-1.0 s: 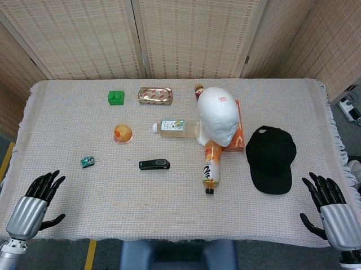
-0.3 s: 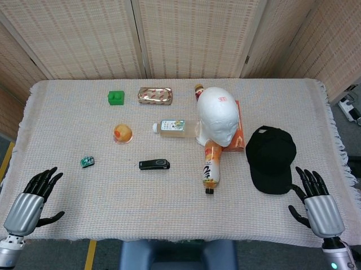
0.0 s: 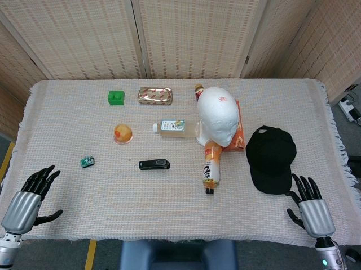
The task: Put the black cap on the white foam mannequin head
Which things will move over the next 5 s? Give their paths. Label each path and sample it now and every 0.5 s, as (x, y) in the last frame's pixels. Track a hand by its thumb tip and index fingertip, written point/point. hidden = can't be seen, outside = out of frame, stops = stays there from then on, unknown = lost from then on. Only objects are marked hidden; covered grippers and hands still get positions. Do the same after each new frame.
black cap: (271, 160) (271, 160) (271, 160) (271, 159) (270, 157) (271, 154) (278, 146) (287, 129) (286, 103) (256, 74) (216, 91)
left robot hand: (63, 210)/(60, 171) (61, 210)/(58, 170) (60, 209)/(56, 170) (60, 209)/(55, 170) (59, 209)/(54, 169) (57, 208)/(50, 169) (56, 208)/(49, 169) (56, 207)/(49, 168) (54, 204)/(48, 165) (50, 198)/(41, 159) (46, 197)/(35, 158)
right robot hand: (288, 209)/(286, 194) (285, 202)/(287, 187) (280, 197)/(281, 182) (276, 192)/(278, 179) (275, 189)/(279, 176) (278, 182)/(283, 171) (291, 170)/(296, 160) (305, 146)/(310, 139) (303, 119)/(310, 110) (271, 90)/(279, 79) (231, 105)/(236, 96)

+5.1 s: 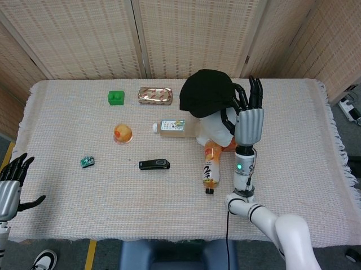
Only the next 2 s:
black cap: (209, 94) (215, 108) (221, 115) (225, 120) (225, 120)
right robot hand: (223, 109)/(227, 100) (227, 130)/(230, 120) (234, 144)/(238, 128) (240, 150)/(252, 115) (251, 152)/(269, 122)

